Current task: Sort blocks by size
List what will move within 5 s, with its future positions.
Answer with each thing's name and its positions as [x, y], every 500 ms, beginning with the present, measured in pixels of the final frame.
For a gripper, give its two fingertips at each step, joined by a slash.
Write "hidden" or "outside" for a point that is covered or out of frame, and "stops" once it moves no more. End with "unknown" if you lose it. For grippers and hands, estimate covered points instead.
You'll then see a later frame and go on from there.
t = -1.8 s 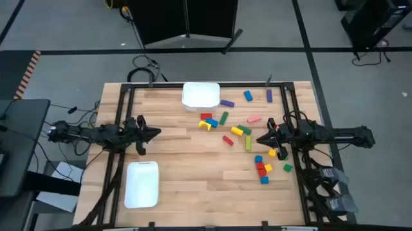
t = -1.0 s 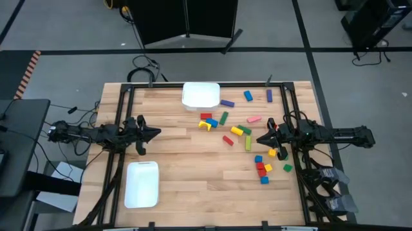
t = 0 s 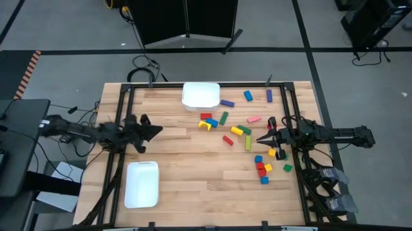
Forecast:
yellow arch block: [205, 125] [205, 125] [205, 125] [205, 125] [205, 125] [205, 125] [205, 125] [205, 125] [205, 127] [189, 154] [158, 183]
robot's left gripper: [164, 128]/[164, 129] [191, 129]/[192, 130] [198, 125]/[204, 131] [198, 123]/[205, 131] [196, 120]/[204, 127] [194, 121]/[202, 128] [197, 121]/[204, 128] [199, 121]/[204, 125] [202, 126]/[203, 127] [192, 146]/[192, 148] [153, 182]/[153, 183]
robot's right gripper: [257, 142]/[256, 140] [273, 130]/[273, 128] [291, 124]/[291, 122] [289, 124]/[289, 121] [269, 125]/[268, 123] [261, 126]/[261, 124] [262, 126]/[261, 124] [262, 126]/[262, 124] [262, 126]/[262, 124] [259, 127]/[259, 125] [248, 132]/[248, 130]

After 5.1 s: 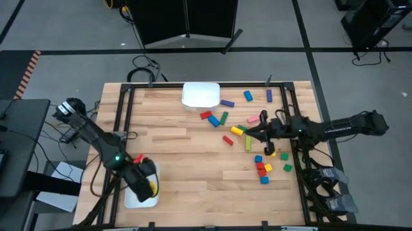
blue cube: [258, 159] [258, 159] [258, 159] [258, 159] hidden hidden hidden [211, 92] [212, 95] stops
robot's left gripper: [147, 186]/[148, 187] [135, 185]/[139, 192] [156, 175]/[159, 186] [175, 161]/[178, 173] [176, 158]/[179, 170] [176, 156]/[180, 168] [177, 138]/[184, 149] [180, 134]/[187, 143] [211, 133]/[214, 144] [228, 135]/[226, 146] [229, 134]/[227, 144]
robot's right gripper: [244, 134]/[244, 132] [248, 152]/[247, 145] [259, 163]/[260, 152] [258, 163]/[259, 152] [257, 163]/[258, 155] [248, 156]/[249, 151] [210, 105]/[211, 99] [208, 93]/[213, 82] [231, 107]/[233, 96] [237, 122]/[238, 111] [236, 129]/[235, 118]

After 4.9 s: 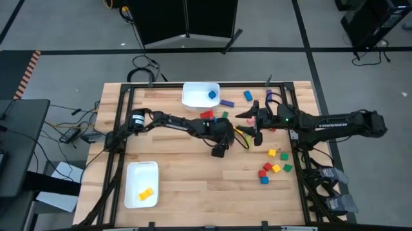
thin red block: hidden hidden [225, 146] hidden hidden hidden [153, 177] stops
robot's left gripper: [229, 134]/[227, 145] [226, 137]/[225, 140] [221, 145]/[221, 148] [164, 178]/[165, 181] [147, 180]/[150, 188] [173, 156]/[179, 168] [186, 142]/[194, 153] [185, 141]/[193, 151] [185, 141]/[192, 152] [185, 141]/[192, 152] [187, 138]/[194, 149]
robot's right gripper: [236, 128]/[235, 117] [236, 128]/[236, 117] [242, 135]/[239, 122] [237, 138]/[236, 126] [240, 137]/[243, 126] [253, 152]/[257, 145] [267, 150]/[272, 146] [268, 155]/[272, 147] [271, 157]/[275, 146] [270, 156]/[272, 151] [230, 126]/[233, 120]

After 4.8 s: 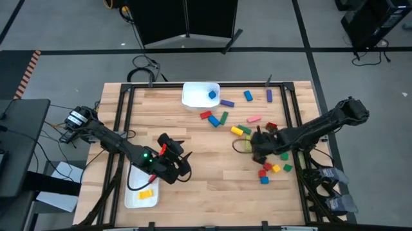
blue rectangular block: [214, 121] [214, 121] [214, 121] [214, 121] hidden hidden hidden hidden hidden hidden [203, 120]
robot's left gripper: [185, 140]/[192, 150] [189, 137]/[197, 147] [191, 137]/[199, 147] [204, 123]/[207, 135] [214, 119]/[211, 130] [218, 116]/[214, 126] [217, 119]/[213, 128] [214, 120]/[211, 127] [209, 117]/[204, 126] stops
robot's right gripper: [253, 143]/[255, 138] [211, 98]/[214, 93] [205, 83]/[212, 75] [225, 101]/[228, 92] [235, 122]/[236, 113] [235, 131]/[235, 121] stops

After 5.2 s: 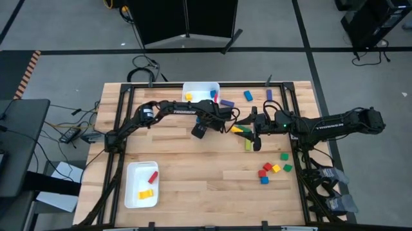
blue rectangular block: [203, 120] [202, 121] hidden hidden hidden hidden [140, 175] stops
yellow cylinder: [237, 131] [237, 131] [237, 131] [237, 131] [237, 131] [237, 131] [237, 131] hidden hidden hidden [195, 158]
robot's left gripper: [205, 117]/[201, 125] [205, 123]/[203, 128] [203, 135]/[201, 141] [174, 162]/[173, 169] [145, 175]/[146, 181] [156, 169]/[161, 186] [177, 160]/[182, 179] [176, 157]/[183, 176] [176, 157]/[183, 175] [174, 152]/[183, 170] [180, 160]/[188, 180]
robot's right gripper: [235, 133]/[234, 123] [235, 133]/[234, 124] [241, 151]/[237, 141] [241, 153]/[237, 142] [237, 142]/[235, 132] [236, 135]/[240, 125] [235, 136]/[239, 126] [235, 137]/[237, 130] [231, 138]/[233, 133] [219, 143]/[219, 137] [193, 162]/[193, 156]

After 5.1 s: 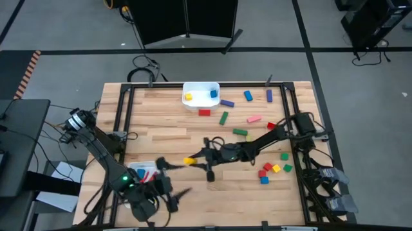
yellow cylinder: [190, 161] [169, 174] hidden hidden hidden [155, 187] stops
robot's left gripper: [188, 167]/[193, 189] [183, 172]/[183, 193] [172, 156]/[173, 176] [172, 154]/[173, 173] [172, 141]/[177, 158] [195, 126]/[202, 137] [215, 125]/[223, 133] [221, 119]/[229, 126] [220, 116]/[228, 123] stops
robot's right gripper: [189, 165]/[188, 159] [170, 177]/[169, 170] [149, 185]/[148, 178] [147, 185]/[145, 174] [172, 151]/[172, 144] [229, 120]/[232, 115] [245, 115]/[249, 109] stops

